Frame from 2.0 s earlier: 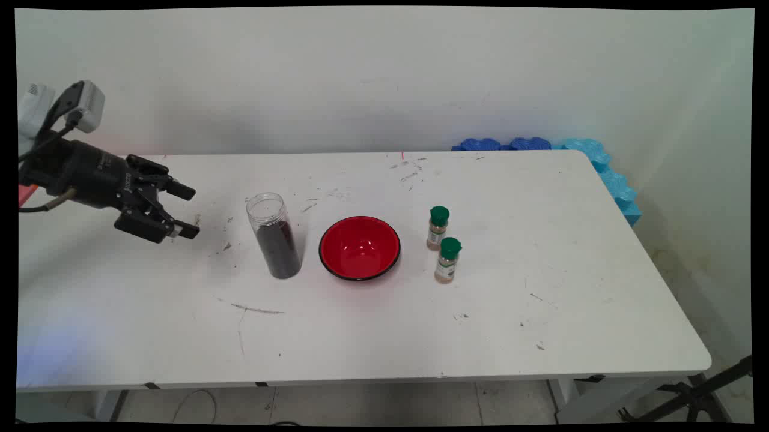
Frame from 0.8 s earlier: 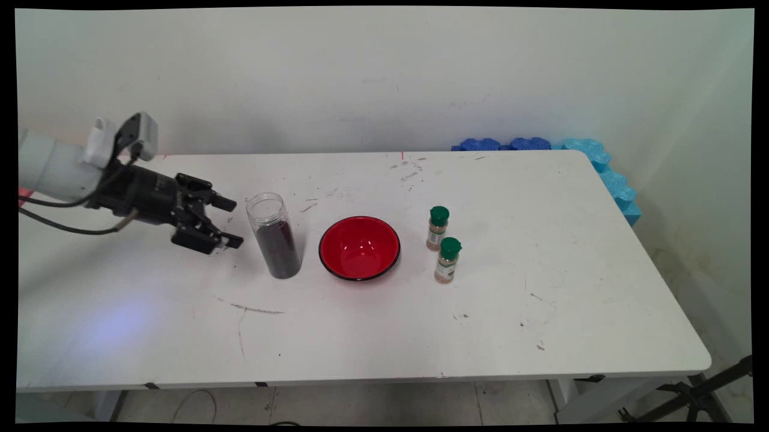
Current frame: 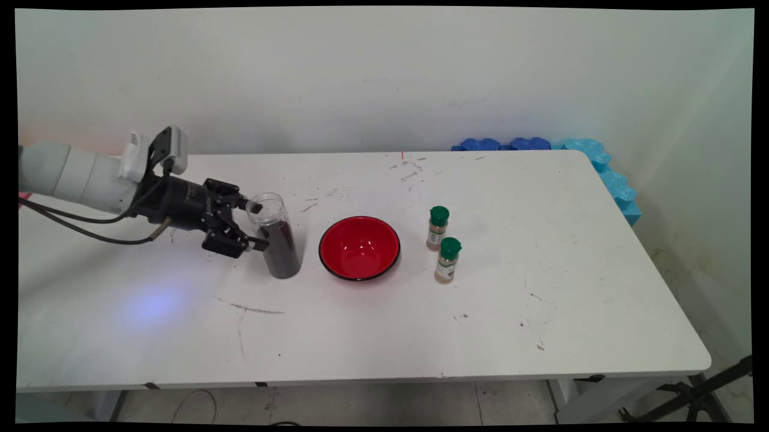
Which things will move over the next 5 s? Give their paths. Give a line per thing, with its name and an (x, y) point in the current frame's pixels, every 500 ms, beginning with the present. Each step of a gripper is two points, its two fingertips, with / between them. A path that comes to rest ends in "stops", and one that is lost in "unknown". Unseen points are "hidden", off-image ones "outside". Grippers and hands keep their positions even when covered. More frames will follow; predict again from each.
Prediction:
clear jar with black grains: (274, 235) (276, 233) (274, 233) (255, 233) (241, 236) (244, 237) (268, 239) (296, 241) (317, 250) (331, 263) (343, 271)
black two-finger gripper: (267, 246)/(261, 209) (276, 239)/(272, 211) (274, 238)/(270, 210) (254, 239)/(249, 207) (237, 243)/(234, 208) (237, 241)/(243, 210) (263, 238)/(268, 212) (294, 236)/(293, 217) (318, 239)/(312, 226) (332, 249)/(326, 245) (345, 252)/(333, 255)

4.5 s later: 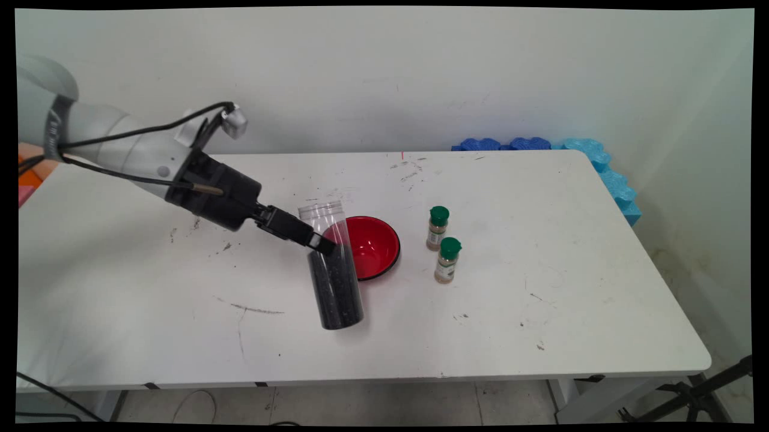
clear jar with black grains: (332, 264) (344, 271) (357, 278) (370, 283) (380, 280) (383, 277) (387, 270) (393, 258) (398, 247) (404, 237) (404, 234)
black two-finger gripper: (333, 250)/(327, 246) (345, 252)/(334, 256) (358, 255)/(340, 266) (371, 255)/(348, 273) (380, 248)/(357, 272) (382, 242)/(362, 272) (383, 236)/(365, 270) (388, 226)/(370, 262) (391, 218)/(374, 255) (394, 211)/(379, 249) (394, 209)/(381, 247)

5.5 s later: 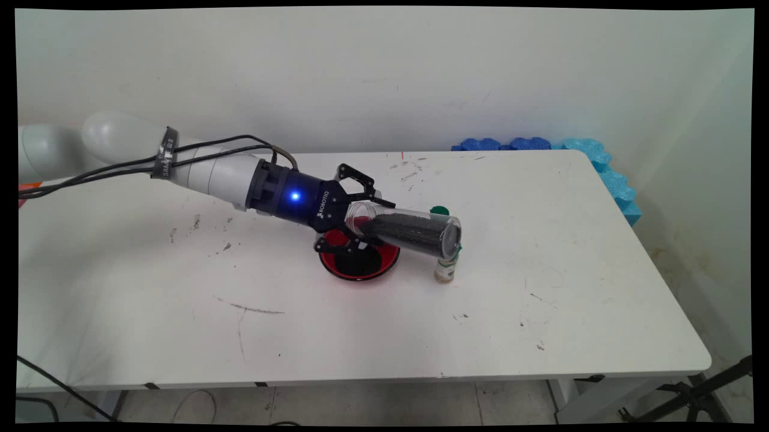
clear jar with black grains: (405, 230) (396, 236) (389, 240) (382, 237) (375, 230) (366, 223) (354, 217) (338, 204) (314, 179) (289, 168) (265, 186)
black two-finger gripper: (395, 205)/(382, 245) (388, 209)/(374, 246) (383, 212)/(366, 242) (377, 211)/(360, 234) (371, 207)/(356, 223) (364, 204)/(352, 212) (353, 204)/(346, 199) (336, 198)/(335, 182) (309, 177)/(311, 156) (282, 170)/(286, 146) (258, 190)/(263, 163)

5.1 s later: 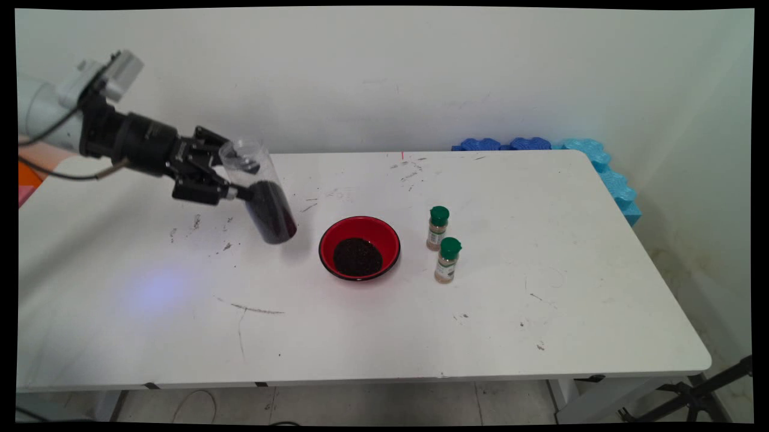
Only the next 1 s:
clear jar with black grains: (258, 191) (270, 215) (284, 233)
black two-finger gripper: (251, 196)/(257, 168) (265, 222)/(268, 193) (280, 239)/(279, 210)

